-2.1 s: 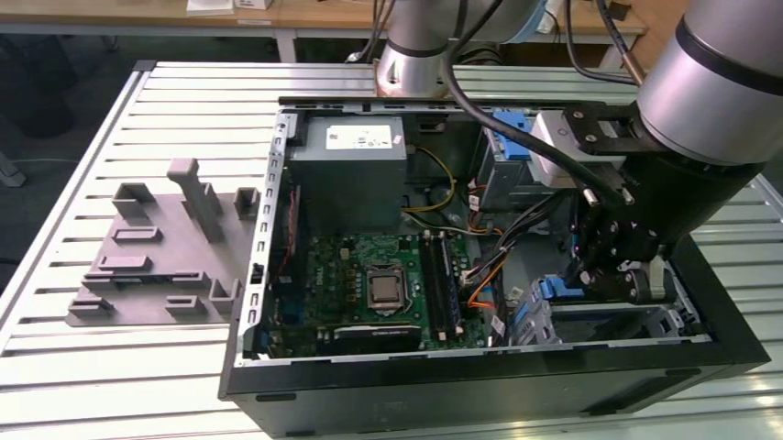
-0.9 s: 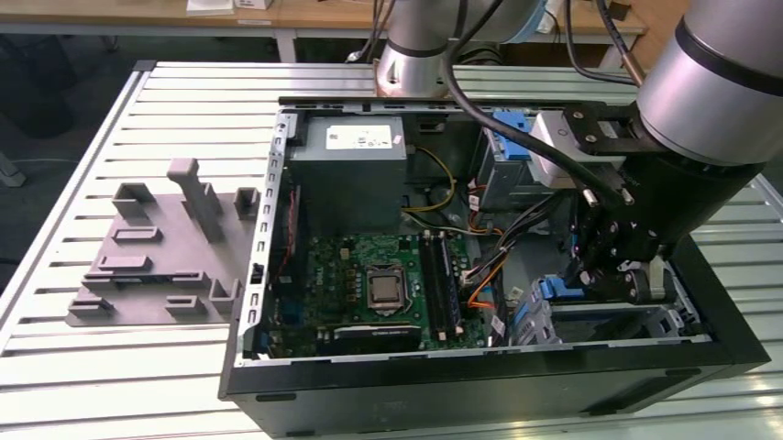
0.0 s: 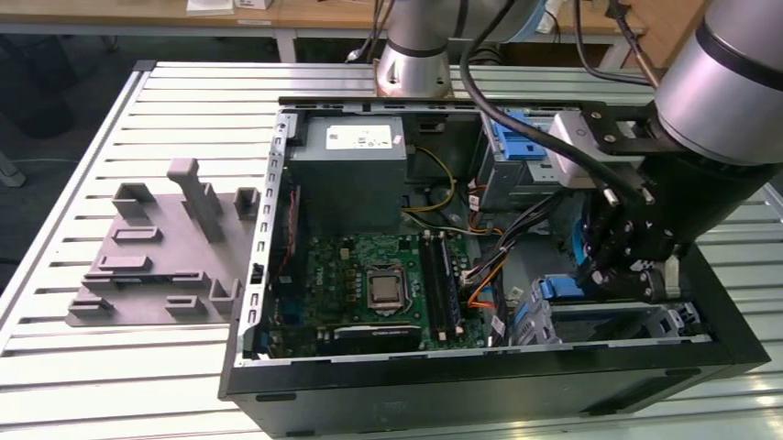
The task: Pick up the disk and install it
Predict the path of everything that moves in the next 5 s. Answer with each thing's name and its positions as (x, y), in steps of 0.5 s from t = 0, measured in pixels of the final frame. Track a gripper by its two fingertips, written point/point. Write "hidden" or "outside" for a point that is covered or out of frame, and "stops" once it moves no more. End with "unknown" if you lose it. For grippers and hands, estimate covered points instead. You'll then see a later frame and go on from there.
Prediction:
gripper: (587, 280)/(587, 281) (591, 277)/(591, 277) (597, 275)/(597, 276) (609, 274)/(609, 275) (617, 273)/(617, 274) (617, 270)/(617, 270) (618, 263)/(618, 263) (621, 258)/(622, 258) (625, 251)/(625, 252) (626, 243)/(627, 244) (627, 234)/(627, 235)

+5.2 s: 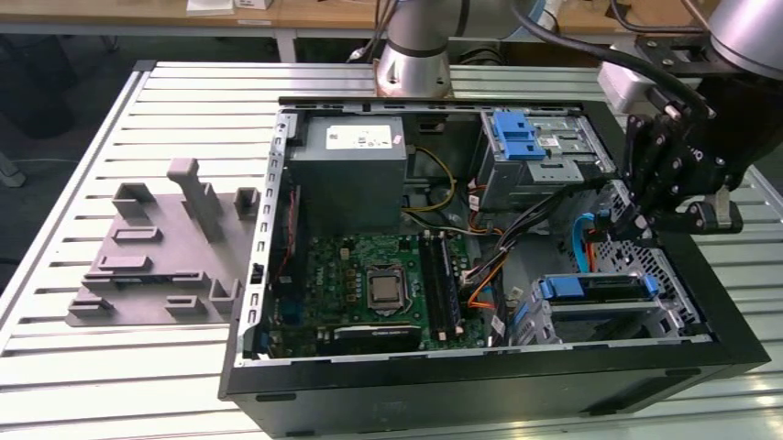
gripper: (627, 230)/(627, 230) (626, 228)/(626, 228) (625, 226)/(626, 229) (623, 220)/(629, 232) (623, 220)/(629, 231) (623, 223)/(629, 235) (621, 223)/(627, 235) (620, 224)/(627, 236) (620, 224)/(627, 236) (617, 220)/(626, 237) (614, 216)/(623, 233)

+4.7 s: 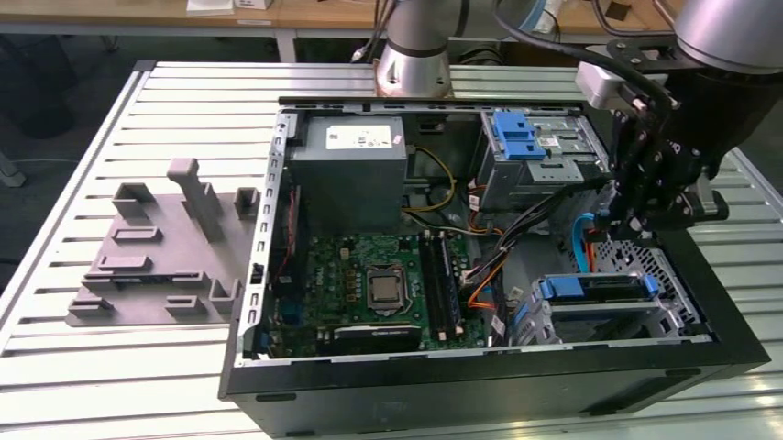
gripper: (616, 219)/(625, 236) (613, 214)/(622, 231) (614, 218)/(623, 234) (615, 221)/(624, 237) (617, 227)/(622, 235) (618, 228)/(621, 233) (618, 229)/(621, 234) (616, 230)/(618, 235) (614, 233)/(617, 238) (616, 240)/(619, 245) (618, 248)/(621, 254)

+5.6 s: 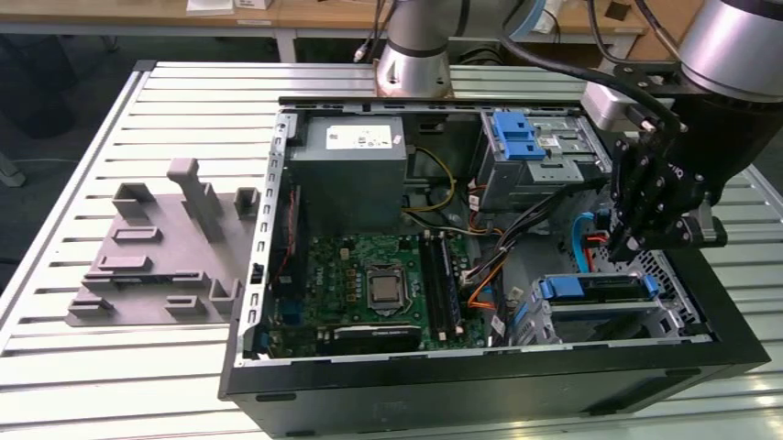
black SATA power connector with red wires: (604, 251) (606, 257) (607, 263) (607, 265) (608, 268) stops
gripper: (618, 249)/(621, 255) (619, 255)/(622, 261) (619, 261)/(622, 266) (618, 263)/(621, 268) (618, 265)/(621, 270) stops

